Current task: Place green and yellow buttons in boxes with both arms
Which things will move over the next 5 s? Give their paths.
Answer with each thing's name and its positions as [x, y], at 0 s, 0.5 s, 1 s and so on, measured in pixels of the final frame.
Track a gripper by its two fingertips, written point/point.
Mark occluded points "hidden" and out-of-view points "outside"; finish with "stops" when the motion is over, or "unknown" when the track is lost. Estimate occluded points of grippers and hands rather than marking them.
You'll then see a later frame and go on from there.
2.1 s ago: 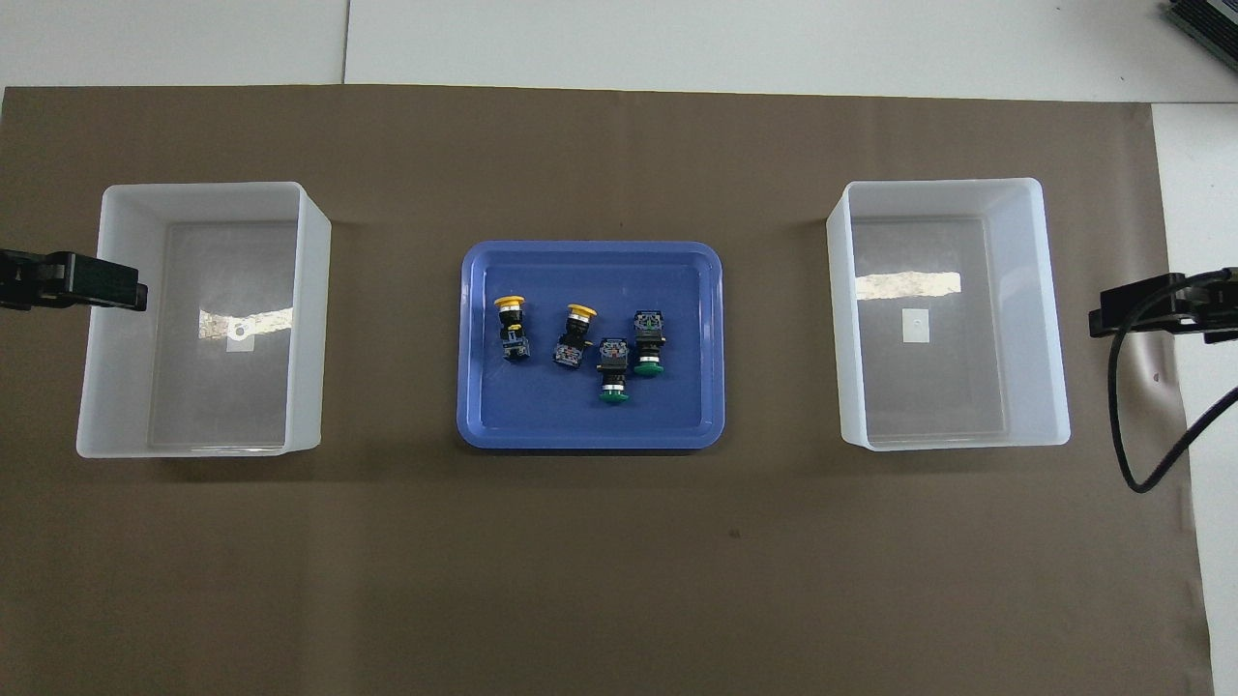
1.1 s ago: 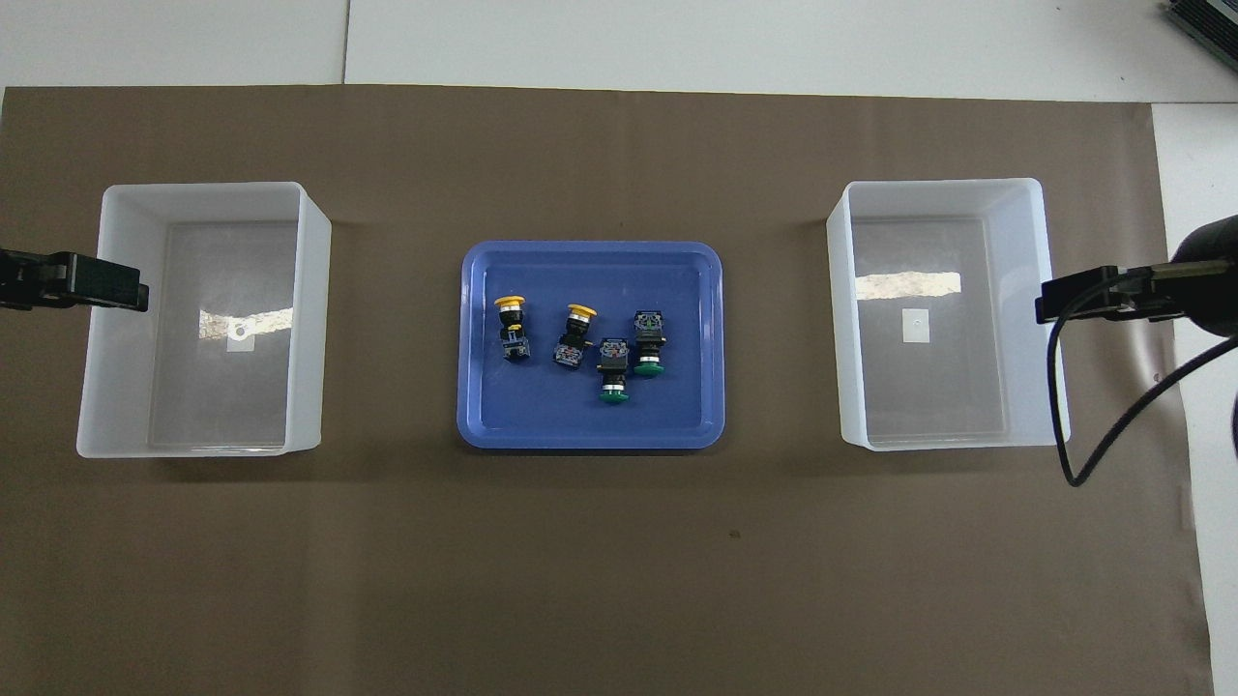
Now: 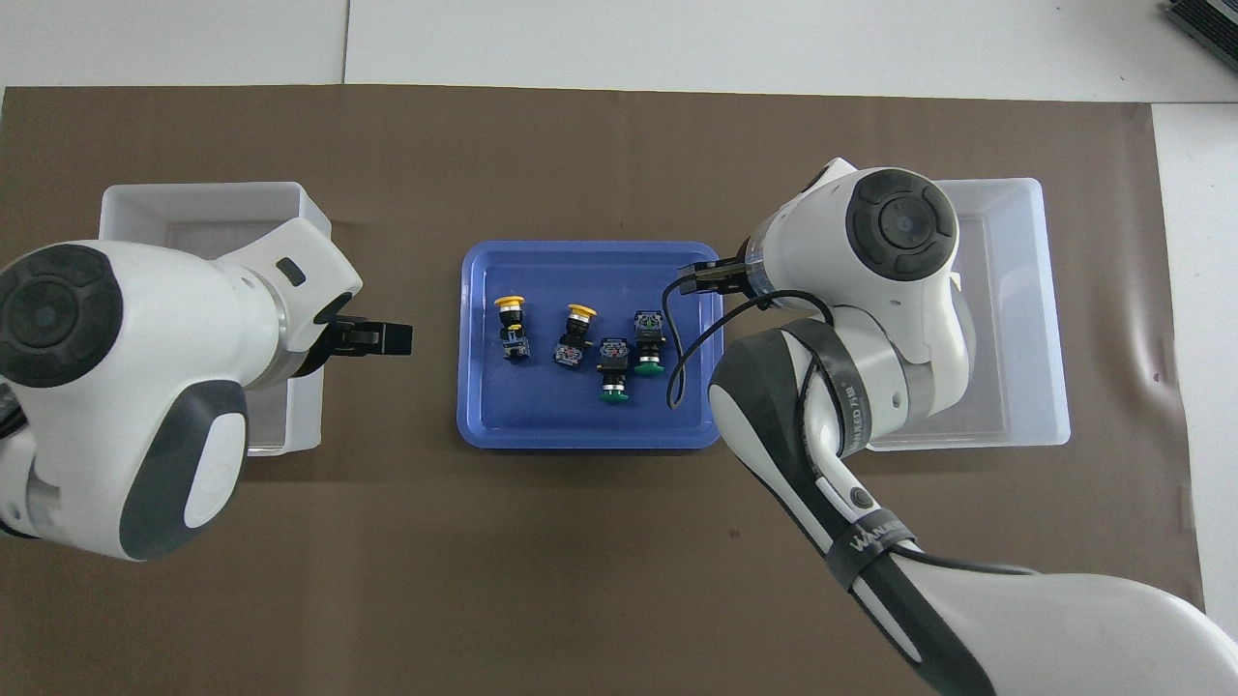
yellow push button: [513, 327] [513, 327] hidden hidden hidden [297, 248] [228, 238] [250, 262] [256, 250] stops
green push button: [648, 342] [648, 342] [648, 342] [648, 342] [650, 345] [654, 347] [713, 321] [854, 260] [942, 260] [946, 275] [927, 290]
robot's left gripper: [389, 336]/[303, 330] [473, 323]/[397, 323] [529, 335]/[465, 341] [525, 345]/[502, 347] [473, 318]/[448, 323] [293, 258]/[266, 261] [235, 267]/[209, 266] [263, 287]/[240, 286] [266, 267]/[240, 265] [256, 252]/[181, 247] [286, 259]/[205, 256]
robot's right gripper: [778, 274]/[703, 281] [694, 301]/[627, 310] [689, 307]/[624, 316] [682, 315]/[628, 323] [680, 322]/[634, 329] [667, 333]/[636, 338] [686, 313]/[657, 317] [862, 235]/[829, 234] [965, 243]/[934, 245] [956, 263]/[928, 264] [952, 275]/[911, 277]

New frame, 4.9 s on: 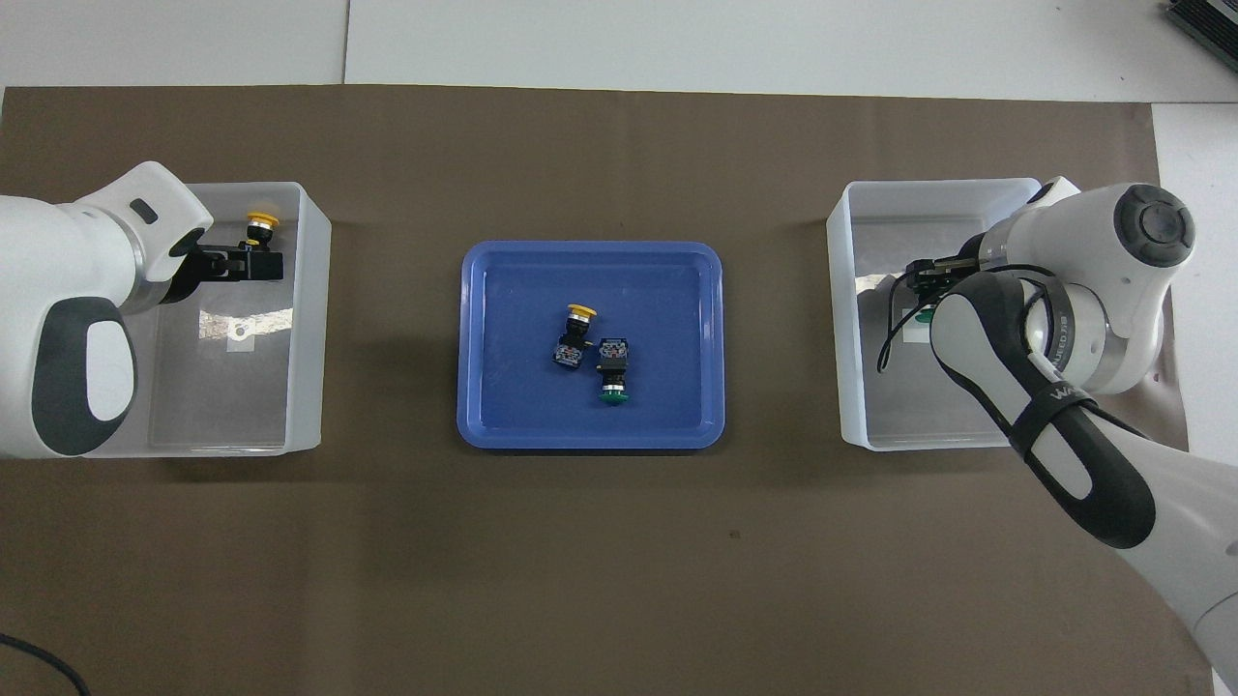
yellow push button: [575, 336] [575, 336] [575, 336] [575, 336] [575, 336] [575, 336] [571, 327] [444, 288] [238, 249] [181, 245] [209, 244]
robot's left gripper: [268, 261]/[187, 258] [417, 283]/[339, 268] [520, 311]/[447, 287] [583, 354]/[518, 330] [596, 360]/[534, 339] [589, 359]/[544, 344] [573, 346]/[546, 338] [443, 302]/[411, 299] [251, 272]/[216, 275] [193, 265]/[159, 269] [223, 261]/[192, 263]
robot's right gripper: [948, 276]/[913, 278] [985, 256]/[916, 260] [1016, 254]/[940, 252] [941, 281]/[861, 273] [889, 299]/[809, 295] [862, 313]/[782, 309] [835, 316]/[755, 311] [726, 343]/[654, 329] [660, 363]/[594, 351] [656, 374]/[595, 363] [638, 370]/[607, 365]

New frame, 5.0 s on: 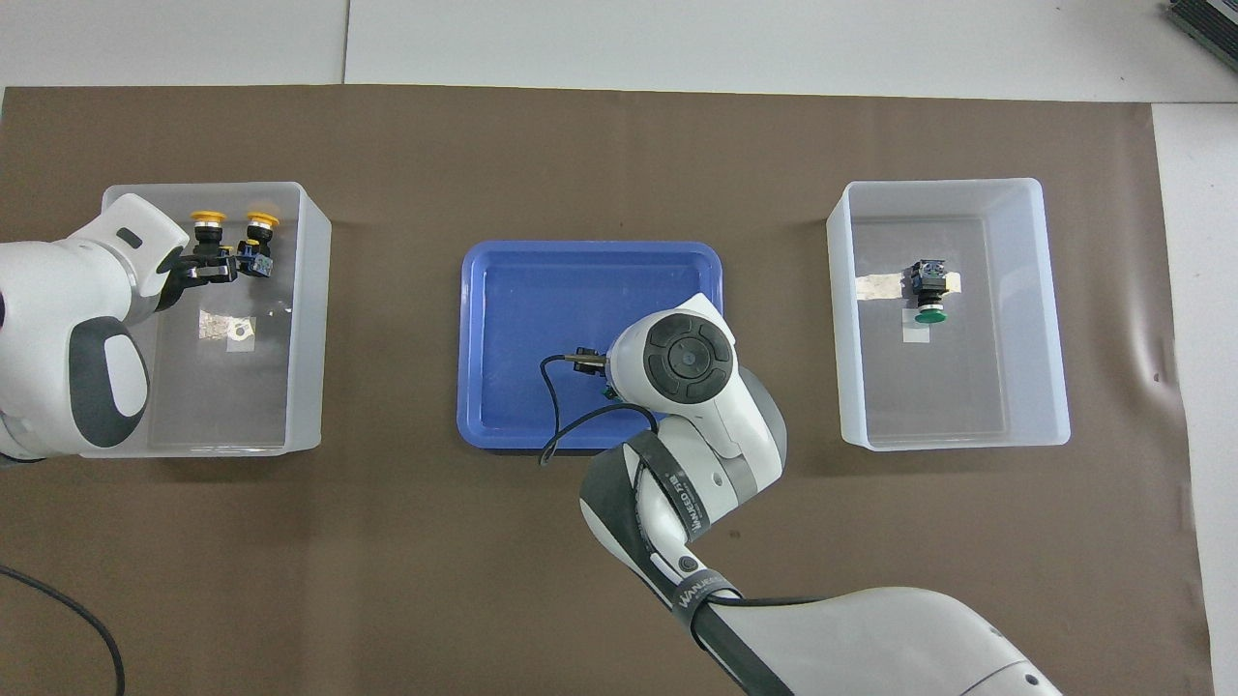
yellow push button: [209, 244] [213, 236] [218, 256] [224, 271] stops
green push button: hidden [739, 307] [901, 300] [933, 341] [914, 355] stops
robot's left gripper: [223, 261]/[191, 263] [226, 250]/[195, 251] [232, 240]/[184, 242] [240, 232]/[166, 234] [237, 286]/[153, 282] [226, 300]/[130, 290] [200, 266]/[98, 254] [192, 322]/[89, 311] [159, 323]/[52, 314] [147, 322]/[38, 314] [136, 321]/[26, 314]
robot's right gripper: [638, 370]/[607, 364] [754, 309]/[718, 302] [953, 289]/[918, 291] [943, 337]/[912, 341] [928, 351]/[897, 354] [960, 322]/[893, 328] [1022, 299]/[943, 293] [1140, 304]/[1040, 295] [1229, 336]/[1117, 328] outside/[1137, 336] [1222, 341]/[1107, 342]

